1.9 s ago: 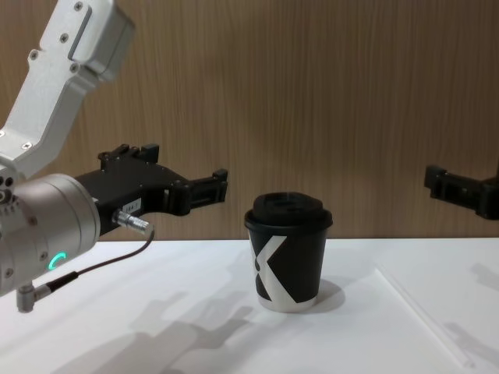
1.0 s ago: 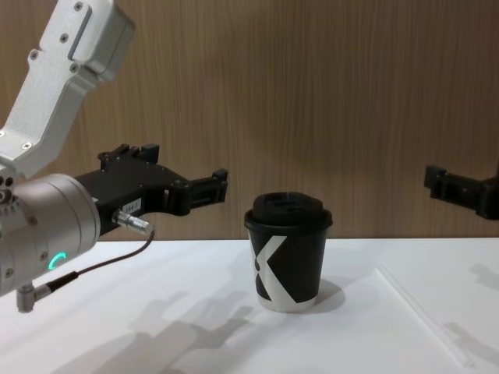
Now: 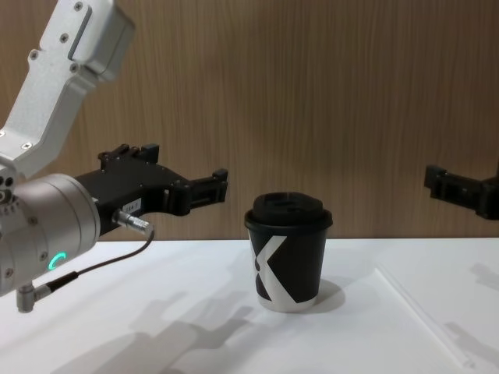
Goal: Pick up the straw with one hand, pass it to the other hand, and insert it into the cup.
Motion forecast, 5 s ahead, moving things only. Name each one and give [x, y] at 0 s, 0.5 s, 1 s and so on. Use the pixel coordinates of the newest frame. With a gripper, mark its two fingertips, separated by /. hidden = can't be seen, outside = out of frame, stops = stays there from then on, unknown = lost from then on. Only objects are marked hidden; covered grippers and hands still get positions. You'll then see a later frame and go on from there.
right gripper: [430, 178]/[497, 167] [430, 178]/[497, 167] [423, 184]/[495, 173] [421, 215]/[493, 201] [424, 260]/[494, 240] [428, 305]/[496, 280] [424, 325]/[492, 301] [422, 339]/[489, 318] [422, 344]/[487, 327] [424, 348]/[484, 335] [428, 348]/[478, 337]

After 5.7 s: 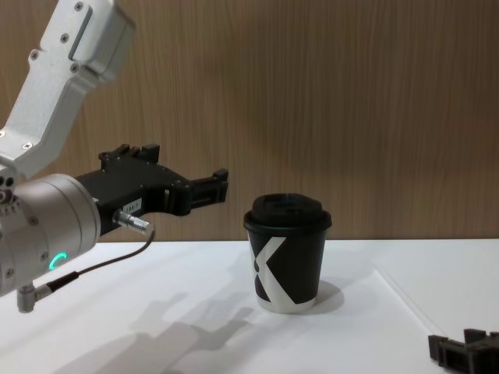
white straw: [423, 319] [416, 318] [410, 318] [407, 311] [415, 267] [433, 184] [441, 89] [440, 22] [453, 4] [473, 7] [478, 3]
left gripper: [153, 153]/[222, 184] [153, 153]/[222, 184] [153, 153]/[222, 184] [153, 153]/[222, 184] [153, 153]/[222, 184] [153, 153]/[222, 184] [153, 153]/[222, 184] [153, 153]/[222, 184] [155, 151]/[225, 181] [163, 143]/[232, 168] [184, 107]/[253, 121]
right gripper: [434, 348]/[469, 340] [441, 348]/[466, 342] [448, 349]/[463, 344] [455, 343]/[461, 339] [465, 302]/[472, 299] [488, 227]/[493, 224] [497, 141]/[497, 137] [491, 71]/[495, 65] [480, 26]/[487, 23] [475, 0]/[482, 0] [483, 0]/[490, 0]

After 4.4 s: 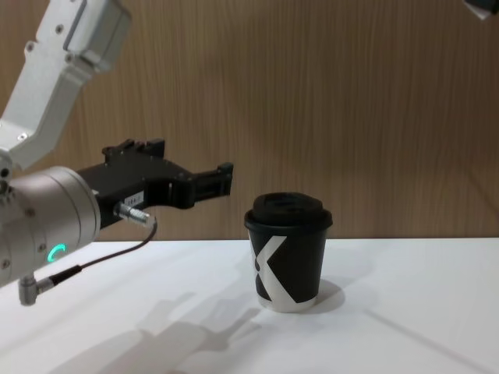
left gripper: [159, 149]/[228, 177] [179, 118]/[248, 135] [205, 65]/[272, 64] [230, 0]/[296, 0] outside outside outside outside outside outside outside
right gripper: [473, 0]/[479, 0] [483, 0]/[490, 0] outside outside outside outside outside outside outside outside outside

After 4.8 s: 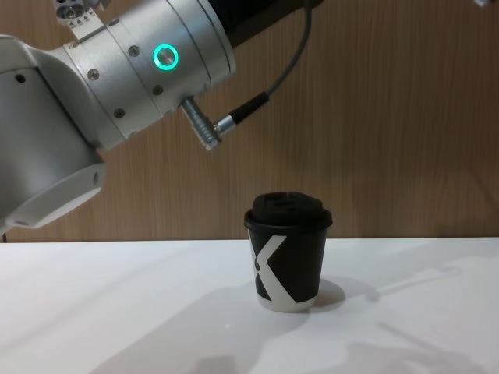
white straw: [479, 2] [460, 4] [436, 6] [398, 8] [344, 8] [295, 19] [284, 43] [287, 53] [290, 64] [296, 79] [300, 91]
left gripper: outside outside outside outside [342, 0]/[351, 0] [292, 19]/[302, 19] [281, 57]/[289, 58] [284, 71]/[292, 72] [287, 85]/[296, 86] [293, 102]/[302, 102] [296, 114]/[305, 115]
right gripper: outside outside [480, 0]/[449, 0] [477, 0]/[433, 0] stops

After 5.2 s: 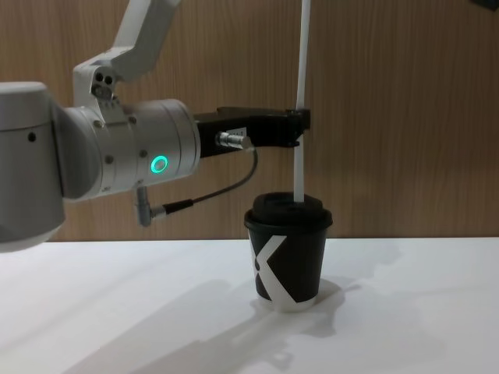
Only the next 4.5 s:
white straw: [300, 96] [302, 103] [300, 109] [288, 139] [290, 182] [296, 199] stops
left gripper: [297, 118]/[306, 119] [299, 125]/[307, 126] [296, 130]/[305, 131] [290, 132]/[309, 135] [279, 132]/[321, 139] [265, 116]/[325, 125] [253, 88]/[322, 97] [238, 76]/[311, 86] [221, 76]/[295, 88] [203, 76]/[278, 89]
right gripper: [477, 0]/[433, 0] [477, 0]/[433, 0] [477, 0]/[433, 0] [477, 0]/[433, 0] [477, 0]/[433, 0] [476, 0]/[430, 0] [470, 11]/[414, 0] [459, 29]/[398, 9] [449, 45]/[388, 25] [439, 61]/[378, 41]

